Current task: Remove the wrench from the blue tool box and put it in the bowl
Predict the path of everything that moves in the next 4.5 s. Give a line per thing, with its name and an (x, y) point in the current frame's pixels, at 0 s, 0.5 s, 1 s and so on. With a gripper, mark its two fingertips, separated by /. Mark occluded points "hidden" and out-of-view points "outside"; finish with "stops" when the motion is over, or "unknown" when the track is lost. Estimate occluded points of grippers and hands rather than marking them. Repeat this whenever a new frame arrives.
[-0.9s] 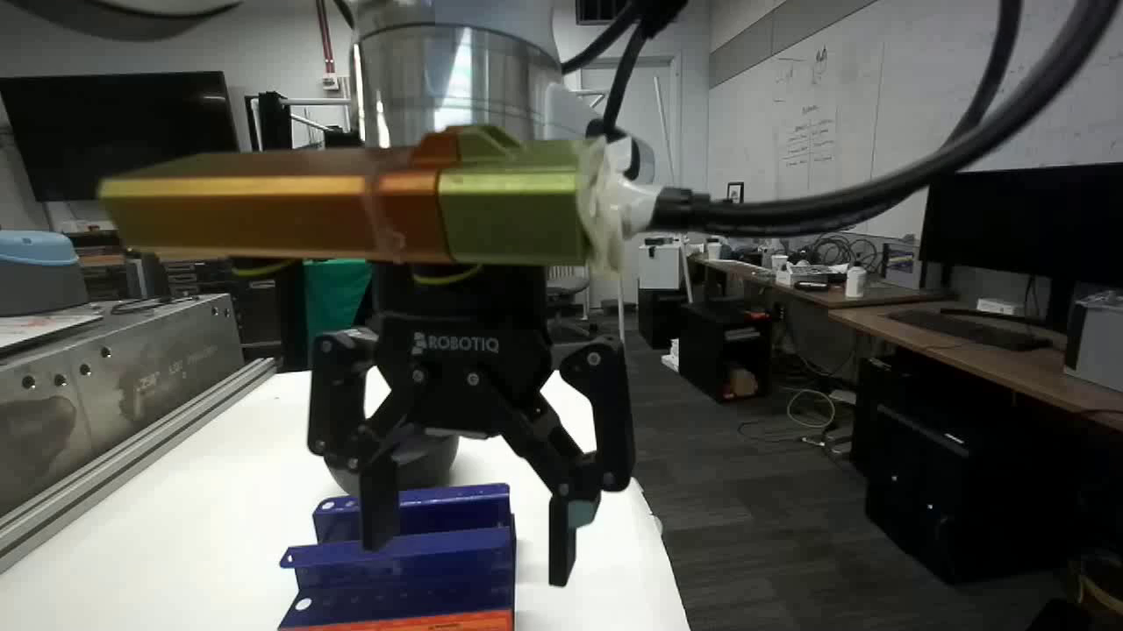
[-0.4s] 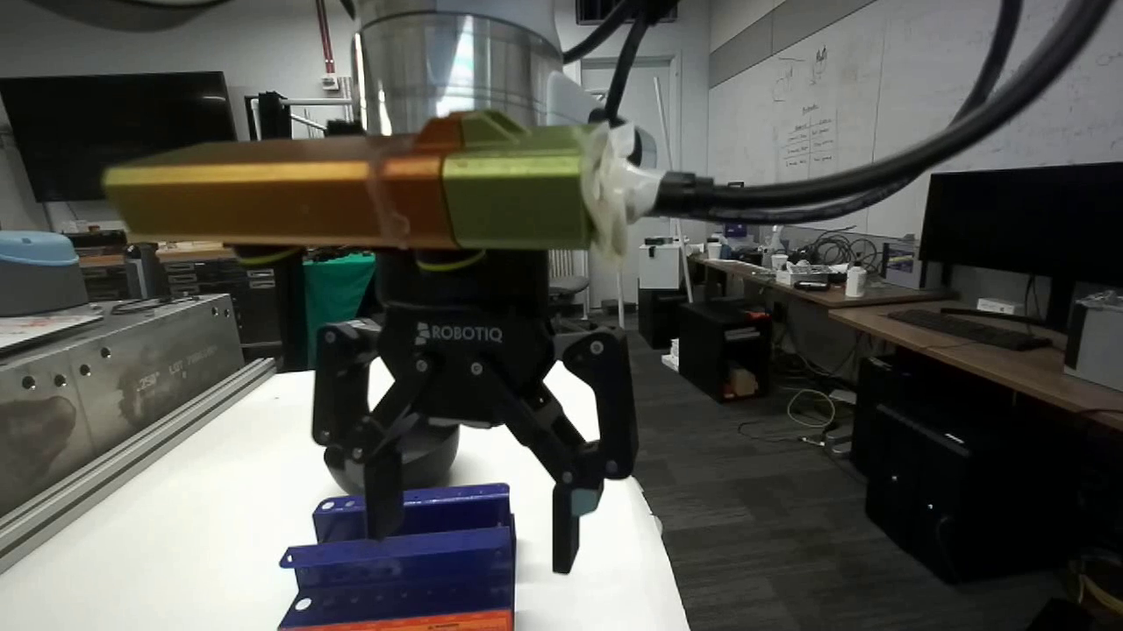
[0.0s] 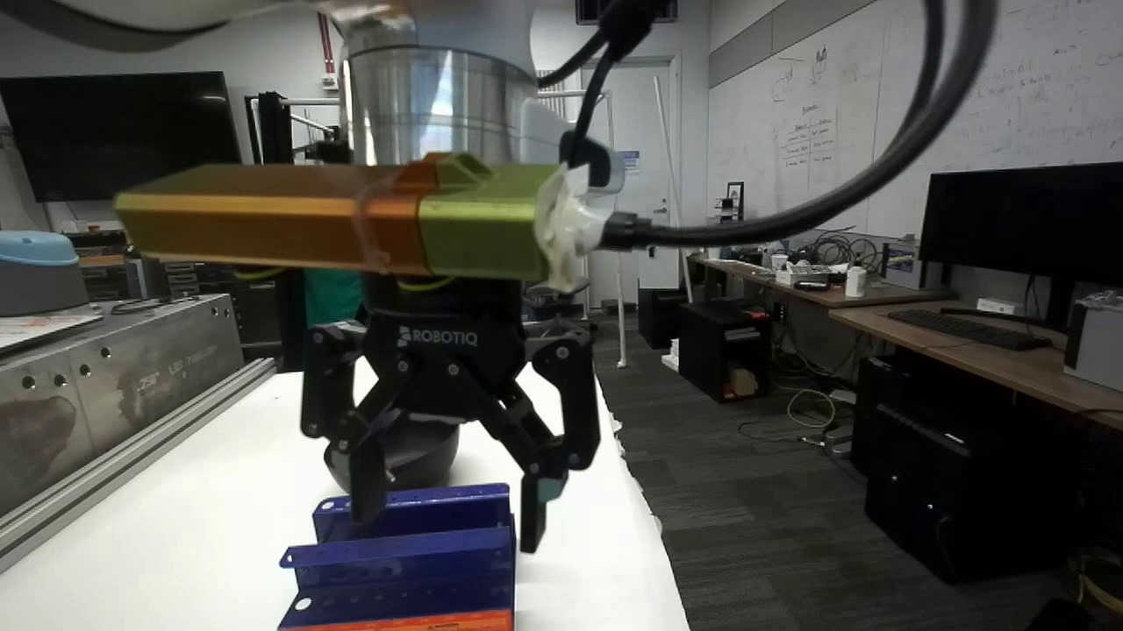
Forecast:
orange T-handle wrench: hidden (367, 466) (367, 466) (366, 449) (366, 412) (360, 372) (363, 374) (375, 411) (372, 433) (369, 455)
blue tool box: (405, 568) (405, 568) (405, 568) (407, 561) (410, 546) stops
gripper: (527, 546)/(374, 522) (421, 471)/(307, 469) (399, 469)/(300, 477) (384, 474)/(341, 479) (385, 441)/(365, 443) (367, 356)/(348, 357) (380, 357)/(364, 354) (394, 437)/(382, 431) (394, 472)/(371, 455) (425, 471)/(373, 438)

